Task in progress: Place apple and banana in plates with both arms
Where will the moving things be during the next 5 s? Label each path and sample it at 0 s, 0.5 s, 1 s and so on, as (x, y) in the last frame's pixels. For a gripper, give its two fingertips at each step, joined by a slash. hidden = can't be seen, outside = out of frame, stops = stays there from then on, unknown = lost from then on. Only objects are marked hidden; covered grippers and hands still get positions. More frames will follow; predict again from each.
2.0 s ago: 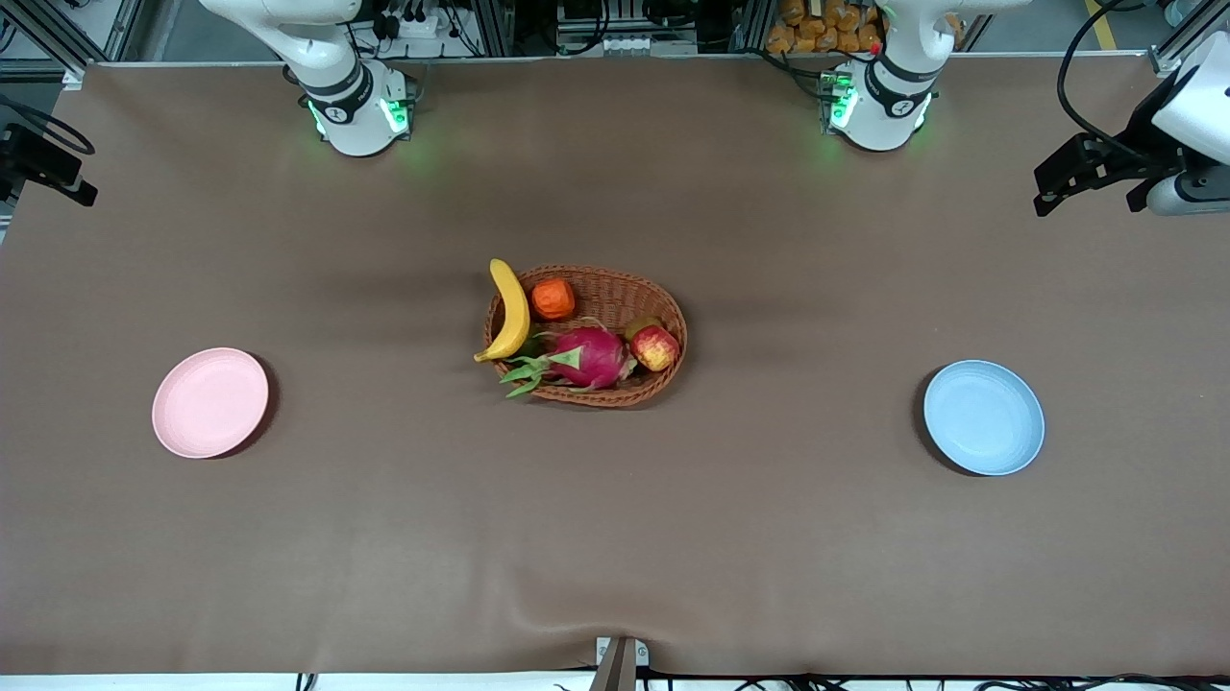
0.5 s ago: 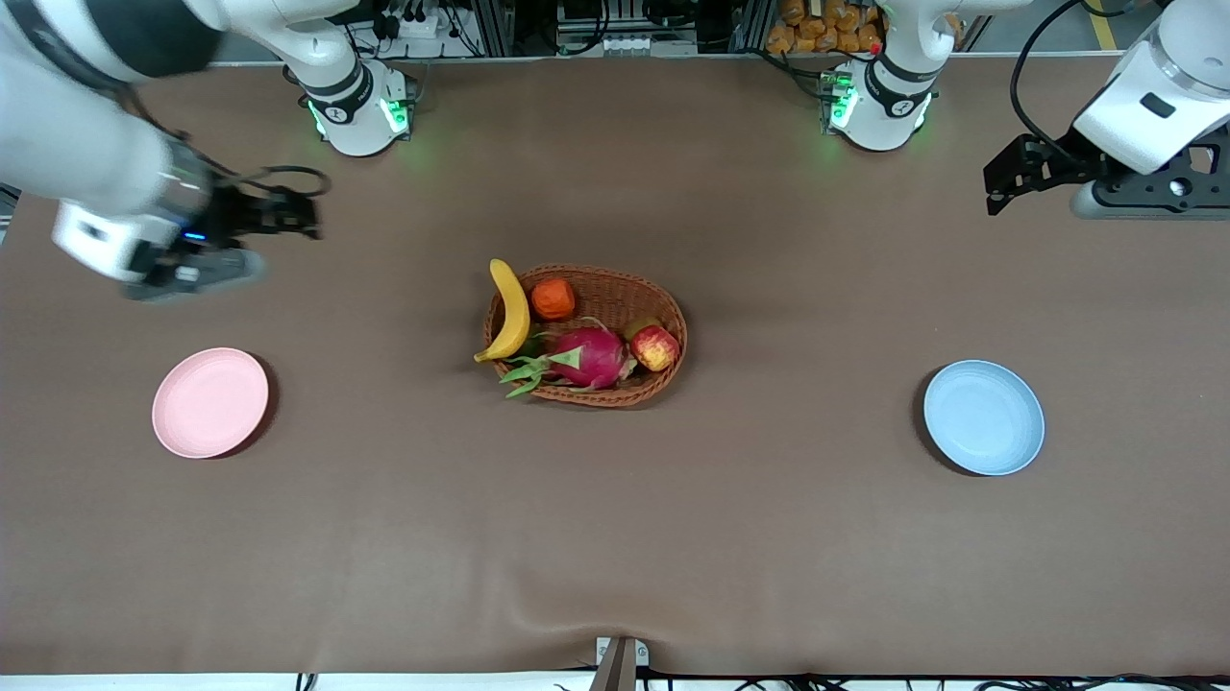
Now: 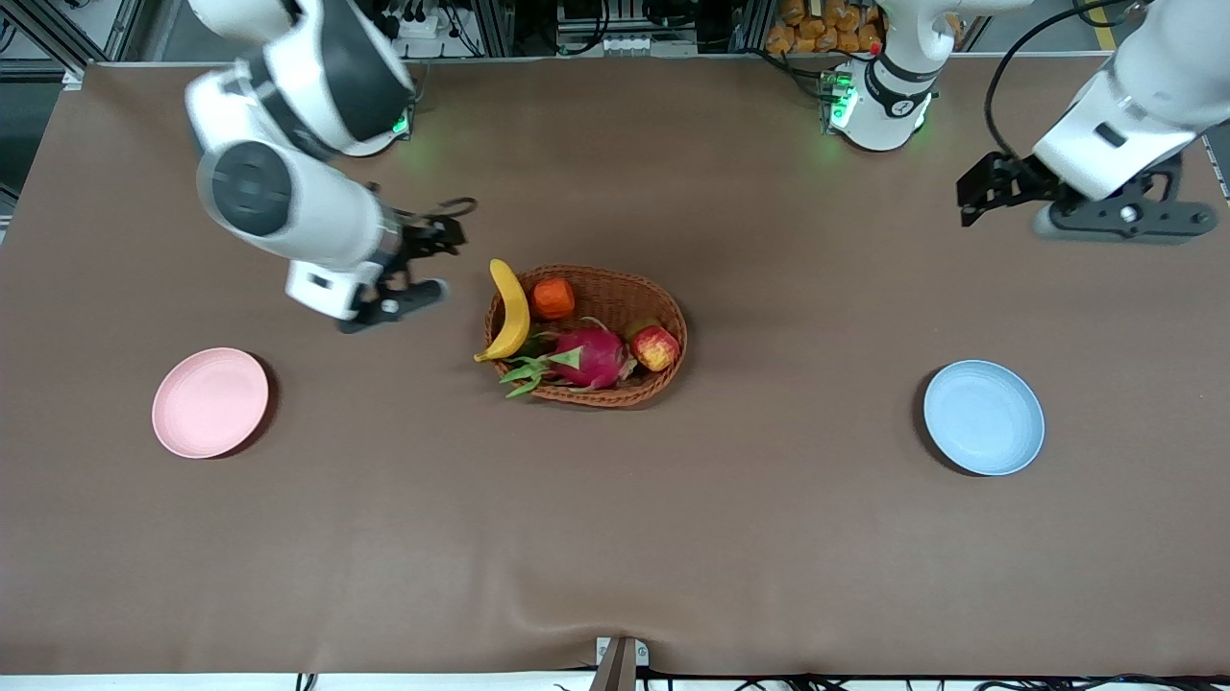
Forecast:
yellow banana: (509, 311) (509, 311) (509, 311) (509, 311) (500, 315) (487, 321) (475, 326) (355, 333) (219, 344) (194, 379) (204, 397)
red apple: (653, 347) (653, 347) (653, 347) (653, 347) (652, 351) (651, 355) (650, 359) (747, 363) (884, 370) (932, 374) (955, 378)
robot's left gripper: (965, 222)/(1046, 227) (860, 284)/(929, 297) (716, 331)/(774, 332) (668, 349)/(717, 335) (648, 363)/(690, 338) (638, 364)/(677, 339) (642, 371)/(671, 352) (741, 372)/(778, 356) (870, 381)/(909, 373) (922, 382)/(961, 380) (944, 386)/(980, 387)
robot's right gripper: (395, 272)/(455, 248) (449, 300)/(506, 281) (469, 316)/(523, 299) (489, 317)/(539, 303) (495, 315)/(541, 302) (505, 318)/(526, 312) (474, 336)/(496, 332) (348, 335)/(372, 334) (223, 349)/(248, 345) (191, 383)/(213, 378) (205, 397)/(226, 392)

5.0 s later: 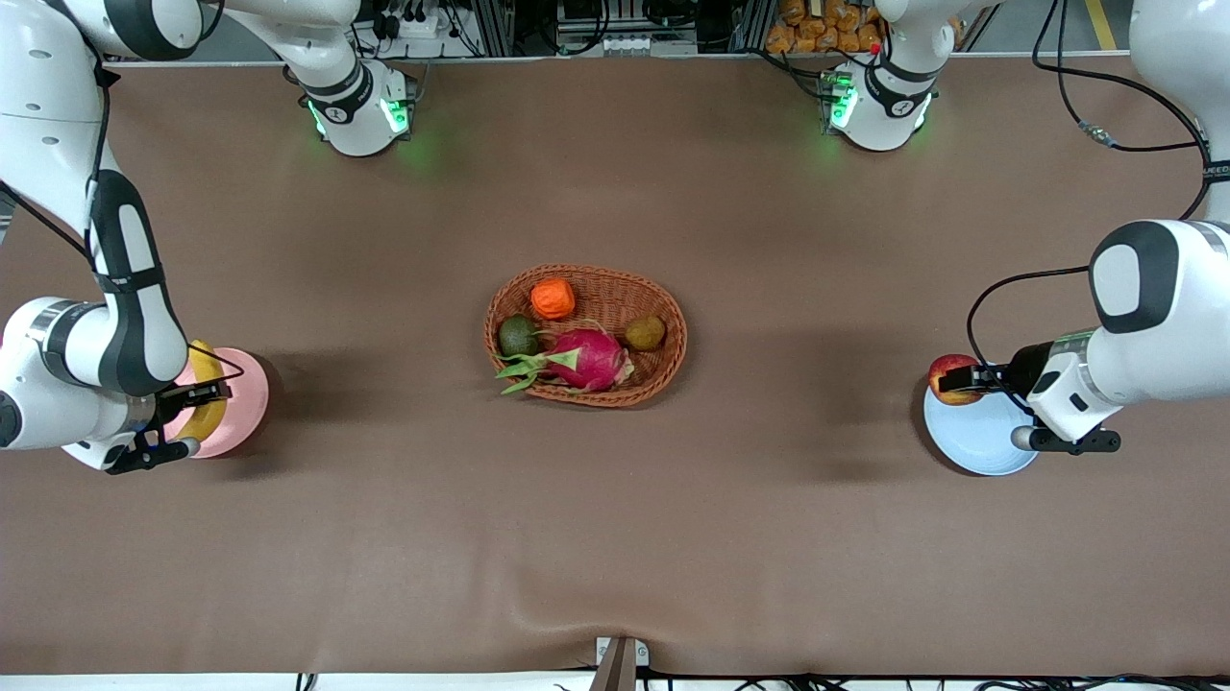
red apple: (955, 378) (966, 382) (965, 385) (958, 386) (967, 391) (981, 400) (973, 409) (967, 413) (961, 432) stops
robot's left gripper: (944, 386)/(980, 387) (956, 387)/(990, 390) (955, 390)/(987, 394) (949, 391)/(979, 395) (962, 391)/(987, 399) (982, 401)/(999, 414) (979, 408)/(989, 424) (986, 401)/(996, 425) (1015, 395)/(1024, 422) (1041, 371)/(1074, 389) (984, 333)/(1050, 339)
robot's right gripper: (205, 397)/(226, 392) (208, 402)/(229, 397) (174, 420)/(222, 409) (111, 425)/(172, 409) (116, 375)/(181, 356) (164, 324)/(226, 312) (179, 286)/(243, 280) (97, 264)/(173, 260) (74, 248)/(151, 251) (82, 247)/(160, 248) (70, 256)/(148, 259)

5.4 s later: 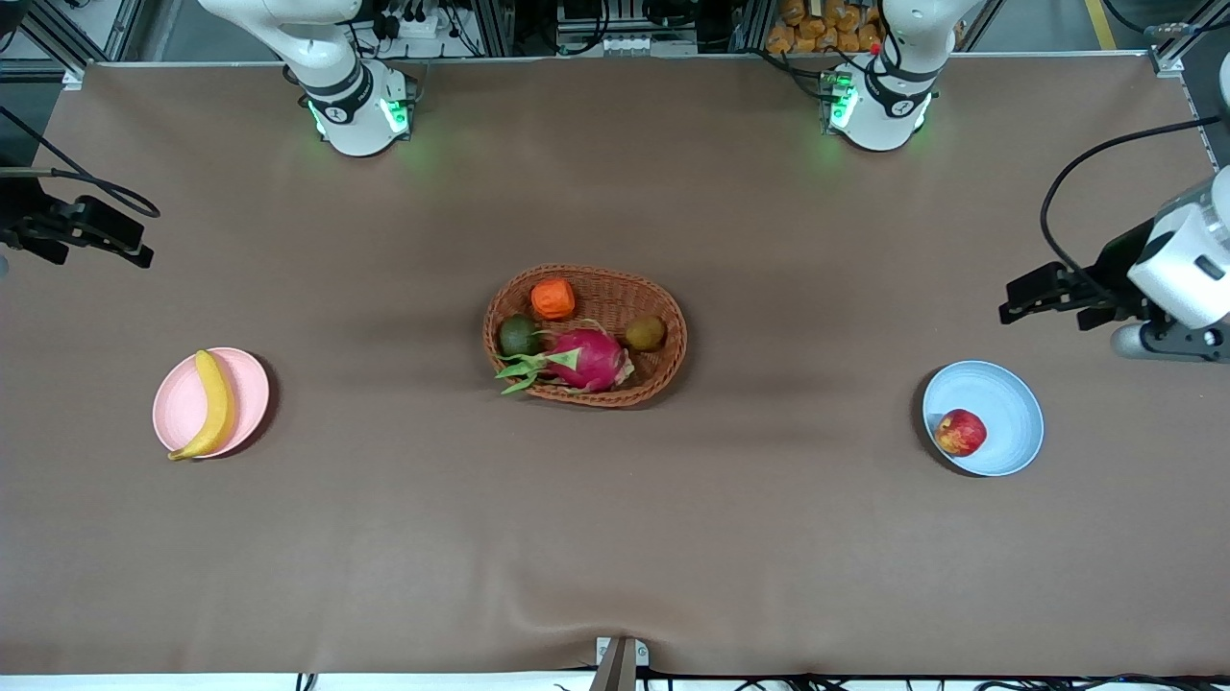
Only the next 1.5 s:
robot's left gripper: (1004, 318)/(1075, 323) (1016, 299)/(1093, 304) (997, 284)/(1077, 291) (1016, 272)/(1099, 273)

